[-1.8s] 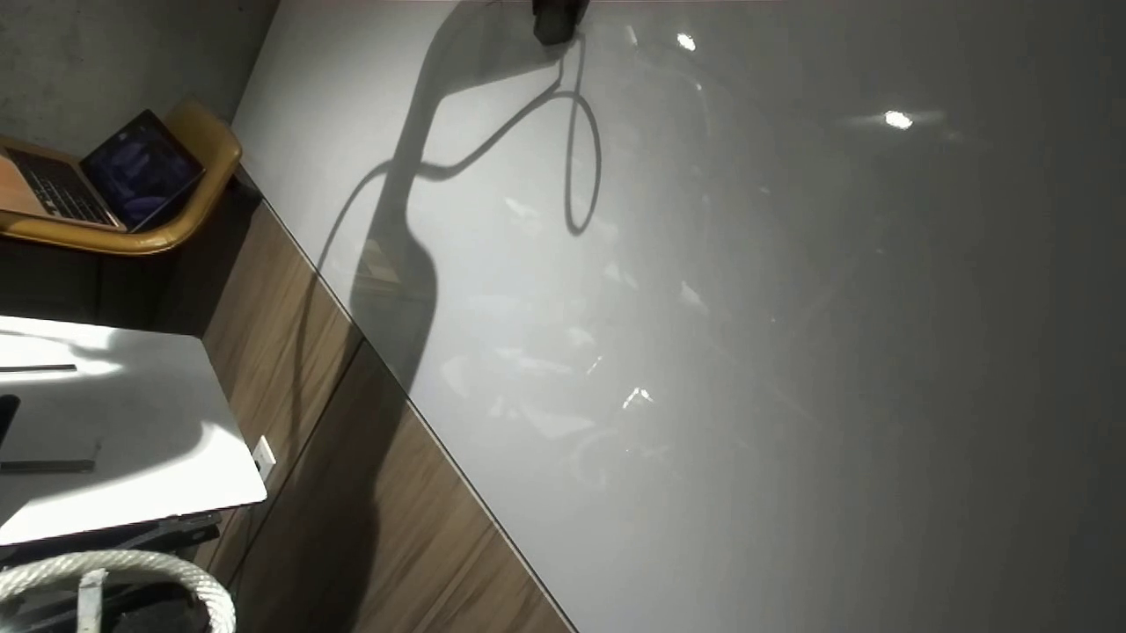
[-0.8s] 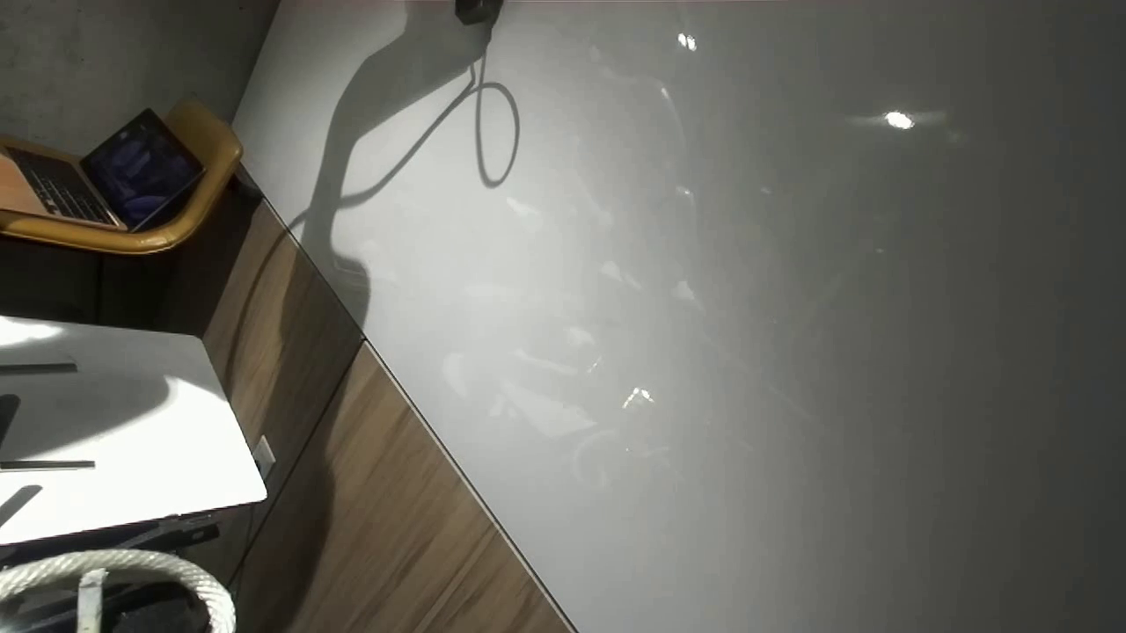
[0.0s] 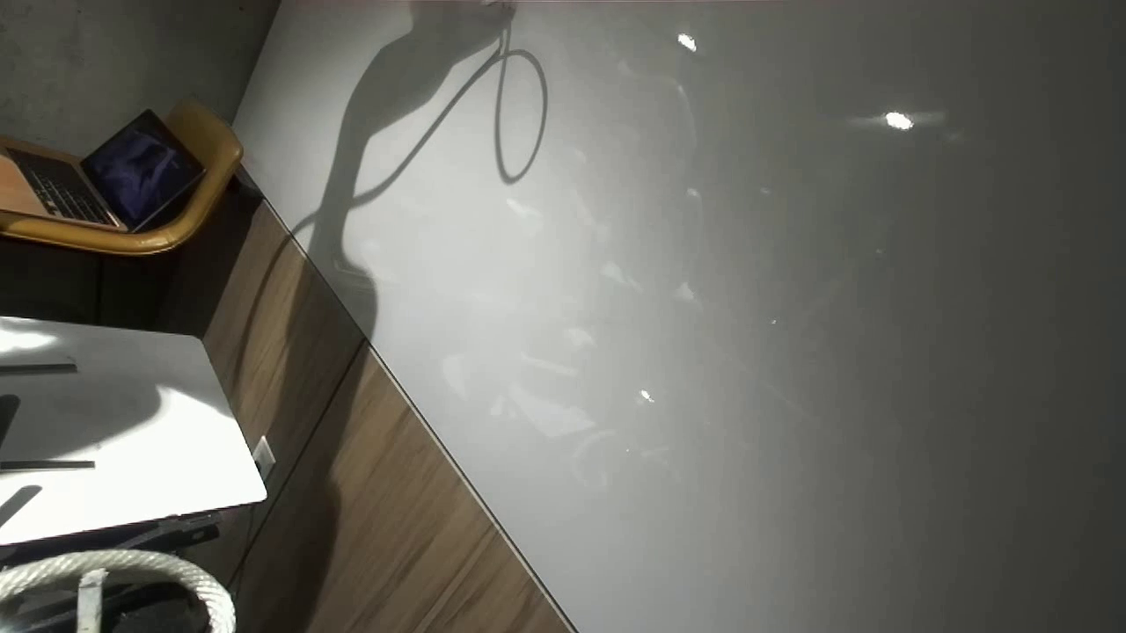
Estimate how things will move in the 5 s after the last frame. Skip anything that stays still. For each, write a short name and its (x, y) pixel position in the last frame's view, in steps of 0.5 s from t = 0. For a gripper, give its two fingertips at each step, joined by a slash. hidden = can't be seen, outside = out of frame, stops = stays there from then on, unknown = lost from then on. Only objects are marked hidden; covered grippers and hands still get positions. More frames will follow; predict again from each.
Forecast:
black whiteboard eraser: hidden hidden hidden (494, 0) (502, 0) (499, 2) (477, 0) hidden hidden (464, 33) (446, 33)
gripper: outside outside outside outside outside outside outside outside outside (488, 36)/(462, 38) (444, 45)/(418, 46)

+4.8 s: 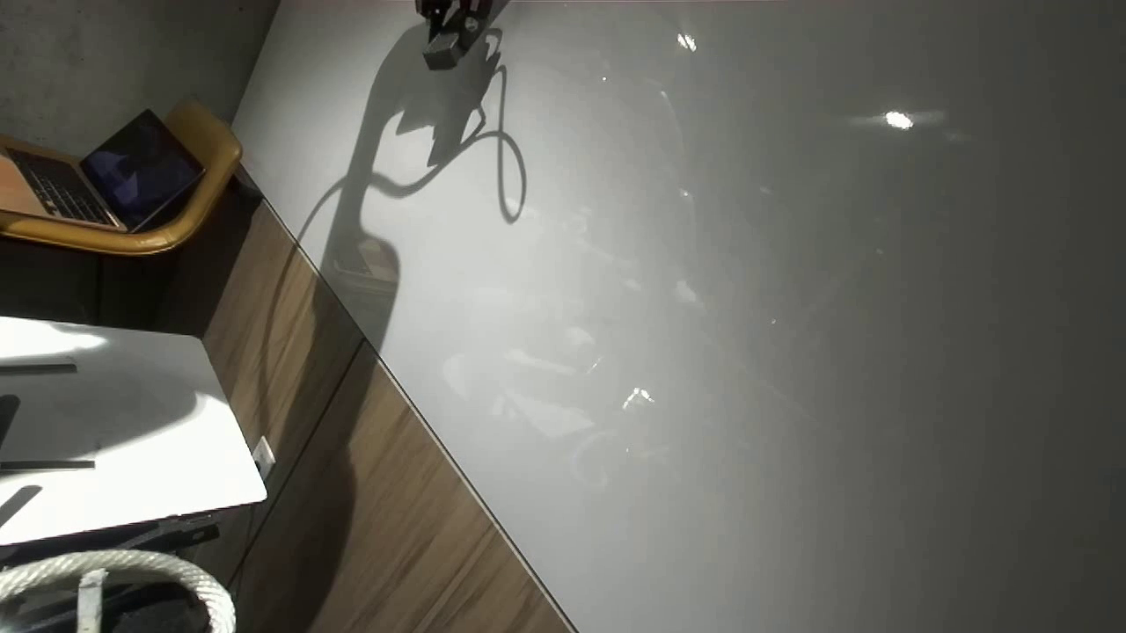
black whiteboard eraser: (452, 37) (438, 28) (423, 19) (412, 12) hidden hidden hidden hidden hidden hidden hidden
gripper: (463, 48)/(437, 49) (422, 39)/(394, 37) (407, 31)/(380, 28) (424, 20)/(400, 18) outside outside outside outside outside outside outside

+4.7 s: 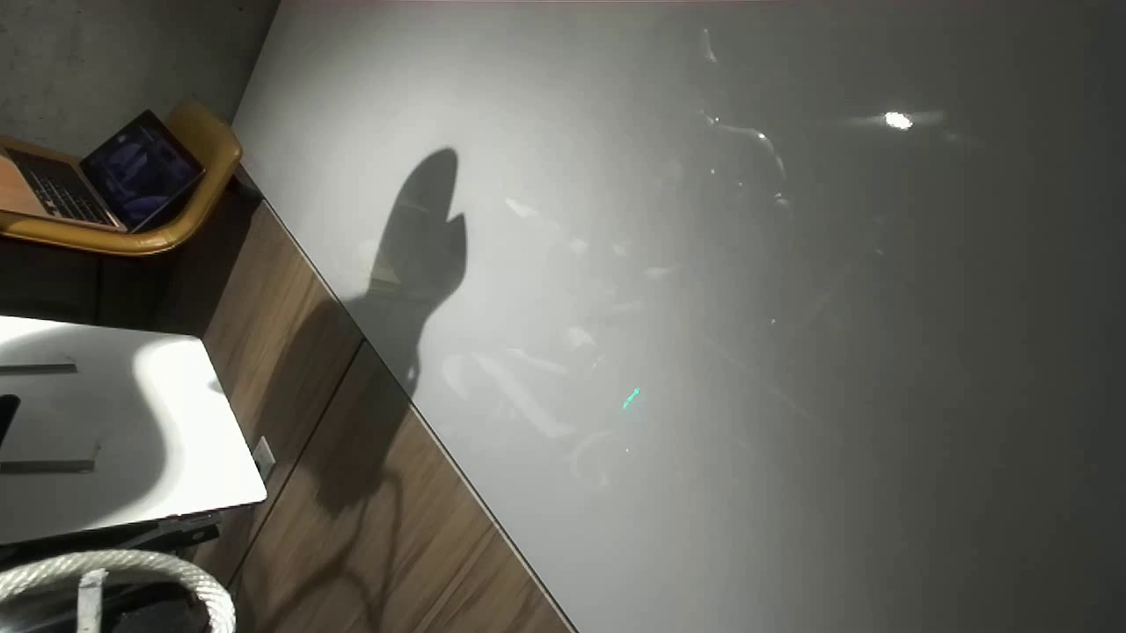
black whiteboard eraser: hidden (301, 77) (307, 237) (304, 279) (254, 304) (225, 336) (208, 369) (205, 382) (206, 388) (206, 389) (209, 396)
gripper: outside (302, 82)/(271, 73) (300, 277)/(266, 255) (310, 309)/(280, 288) (253, 326)/(231, 302) (183, 383)/(167, 355) (188, 401)/(173, 372) (188, 411)/(175, 381) (192, 412)/(179, 383) (192, 412)/(179, 383) (181, 431)/(160, 380)

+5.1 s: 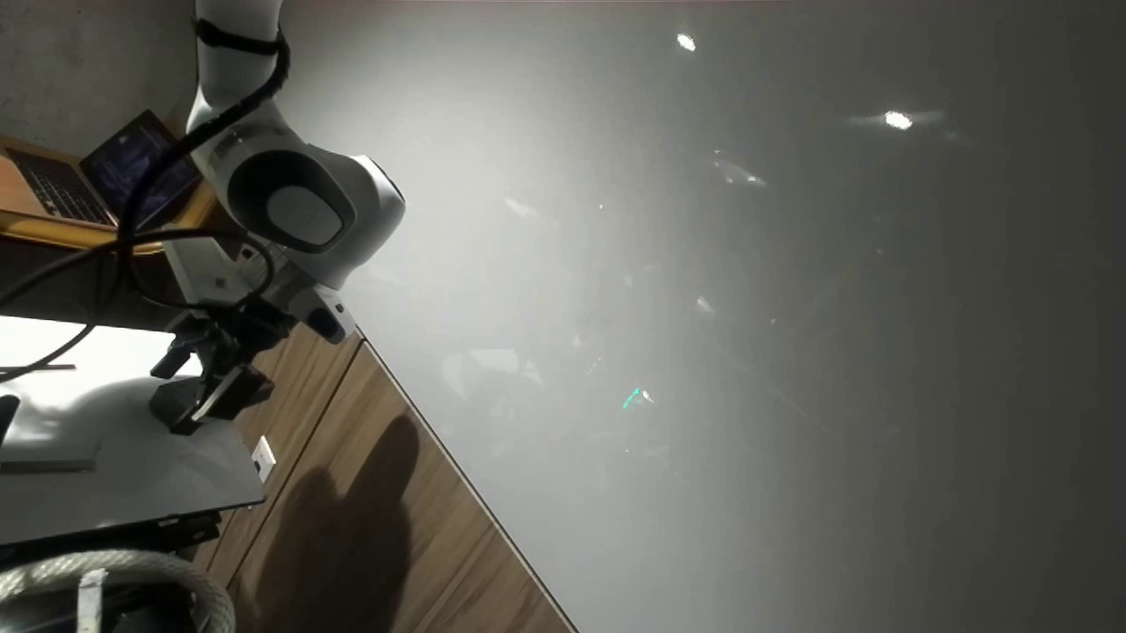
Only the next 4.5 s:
gripper: (179, 433)/(159, 381) (191, 431)/(168, 381) (206, 412)/(180, 364) (191, 410)/(164, 361) (174, 404)/(145, 356) (190, 397)/(151, 354) (240, 291)/(198, 254) (261, 245)/(217, 210) (260, 247)/(216, 212) unknown

